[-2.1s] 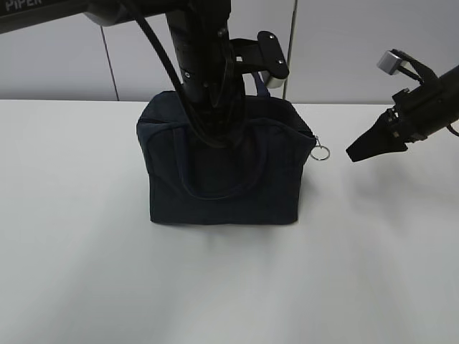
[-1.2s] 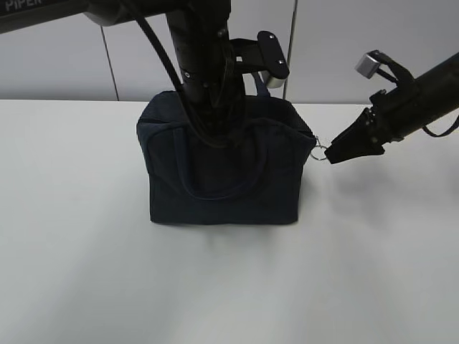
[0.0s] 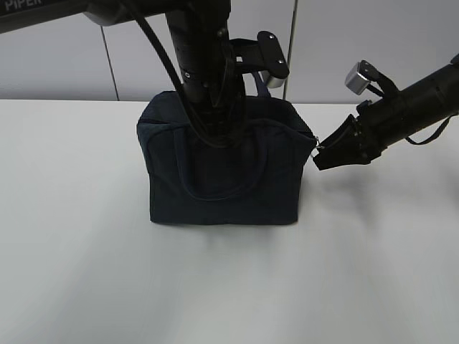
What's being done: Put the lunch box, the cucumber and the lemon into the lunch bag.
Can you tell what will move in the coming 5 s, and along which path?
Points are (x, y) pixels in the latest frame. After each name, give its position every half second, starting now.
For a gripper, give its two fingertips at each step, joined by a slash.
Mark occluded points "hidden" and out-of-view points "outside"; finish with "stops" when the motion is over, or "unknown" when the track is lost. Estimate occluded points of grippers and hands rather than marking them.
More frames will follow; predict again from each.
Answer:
robot's left gripper: (227, 138)/(227, 138) (228, 139)/(228, 139) (229, 139)/(229, 139) (229, 139)/(229, 140) (229, 140)/(229, 140) (231, 137)/(231, 137) (233, 134)/(233, 135) (236, 134)/(236, 135) (235, 136)/(235, 136) (234, 136)/(234, 137) (219, 126)/(233, 143)
robot's right gripper: (316, 163)/(318, 154) (316, 161)/(318, 153) (316, 159)/(317, 155) (317, 157)/(317, 157) (318, 159)/(318, 159) (316, 173)/(316, 173) (314, 189)/(314, 189) (313, 193)/(313, 193) (314, 195)/(314, 194) (315, 187)/(321, 181) (340, 160)/(352, 156)

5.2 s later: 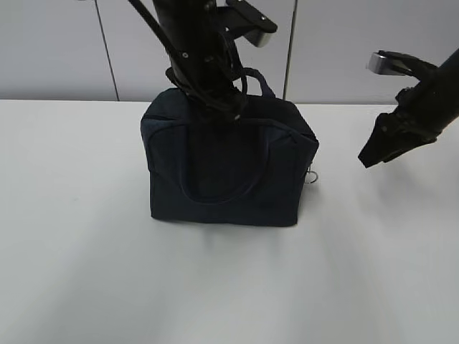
robot's left gripper: (211, 110)/(232, 131) (180, 77)/(208, 87) (88, 65)/(118, 70) (38, 75)/(66, 79) outside/(21, 27) outside outside outside outside stops
robot's right gripper: (362, 161)/(377, 158) (389, 154)/(410, 152) (422, 138)/(450, 139) outside outside outside outside outside outside stops

